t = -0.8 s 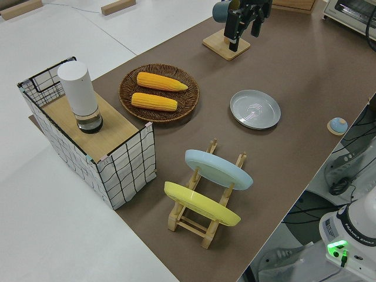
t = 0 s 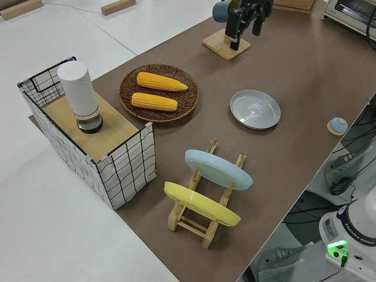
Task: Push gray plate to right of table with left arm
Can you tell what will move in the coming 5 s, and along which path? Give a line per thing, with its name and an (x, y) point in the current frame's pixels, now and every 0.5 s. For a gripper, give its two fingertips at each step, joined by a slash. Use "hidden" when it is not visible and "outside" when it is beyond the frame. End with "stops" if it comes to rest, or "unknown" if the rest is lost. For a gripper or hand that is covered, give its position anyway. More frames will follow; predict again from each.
gray plate: (256, 109) (256, 109) (256, 109) (256, 109) (256, 109) (256, 109) (256, 109) (256, 109) (261, 102) (271, 90) (282, 78)
black robot gripper: (234, 49)/(256, 35) (235, 50)/(256, 36) (236, 71)/(256, 57) (237, 94)/(256, 79) (237, 109)/(255, 94) (237, 117)/(255, 102) (237, 126)/(255, 111) (241, 126)/(250, 117) (249, 117)/(252, 114) (259, 104)/(261, 101) (273, 91)/(275, 88)

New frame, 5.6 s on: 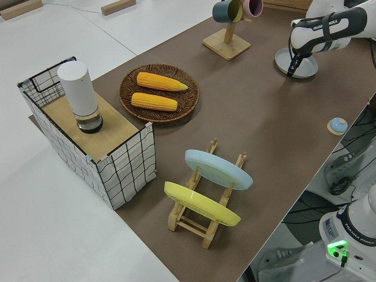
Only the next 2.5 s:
gray plate: (297, 63) (303, 60) (309, 58) stops
black robot gripper: (289, 76)/(291, 73) (296, 75)/(300, 67) (302, 74)/(310, 60) (291, 70)/(301, 56) (278, 65)/(290, 51) (264, 60)/(279, 47)

